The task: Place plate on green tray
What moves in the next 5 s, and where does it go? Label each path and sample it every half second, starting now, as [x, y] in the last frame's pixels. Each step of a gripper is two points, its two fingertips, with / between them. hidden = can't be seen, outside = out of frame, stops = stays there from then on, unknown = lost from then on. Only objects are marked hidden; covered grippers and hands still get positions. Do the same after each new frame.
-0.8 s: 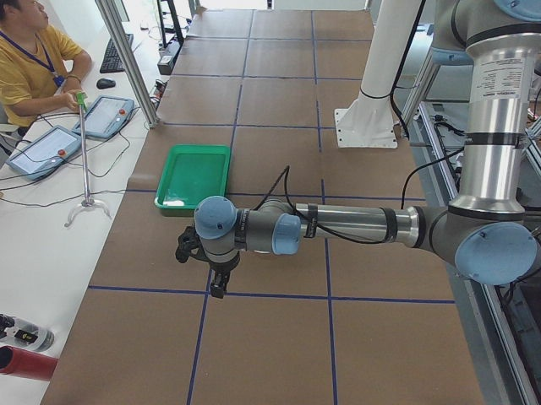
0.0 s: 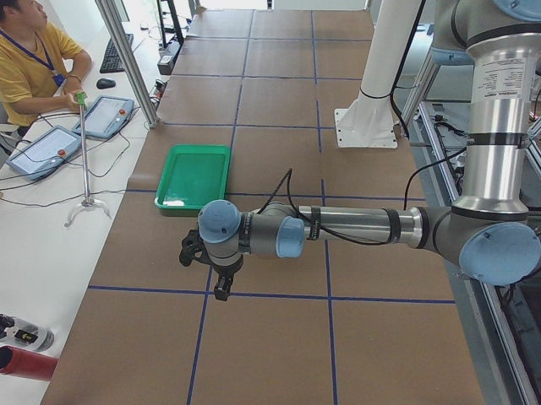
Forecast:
white plate with yellow utensil: hidden hidden [264, 231] [264, 231] [264, 231] [259, 220] [250, 199] [234, 182] [204, 175] [194, 174] [194, 175]
black robot gripper: [221, 300]/[225, 294] [225, 292]/[229, 285] [230, 284]/[234, 277] [242, 275]/[245, 268] [253, 266]/[256, 259] [254, 250]/[256, 243] [245, 228]/[248, 222] [231, 209]/[234, 204] [206, 197]/[209, 191] [203, 194]/[205, 189] [210, 197]/[213, 192]

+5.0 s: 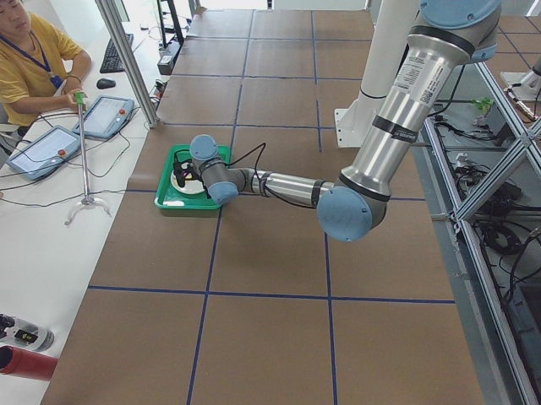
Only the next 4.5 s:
black robot gripper: [210, 197]/[213, 192] [208, 237]/[213, 231] [210, 269]/[215, 262] [218, 285]/[222, 278] [226, 300]/[230, 293] [231, 310]/[234, 304] [228, 307]/[232, 301] [222, 299]/[226, 293] [216, 290]/[220, 284] [212, 285]/[216, 279]

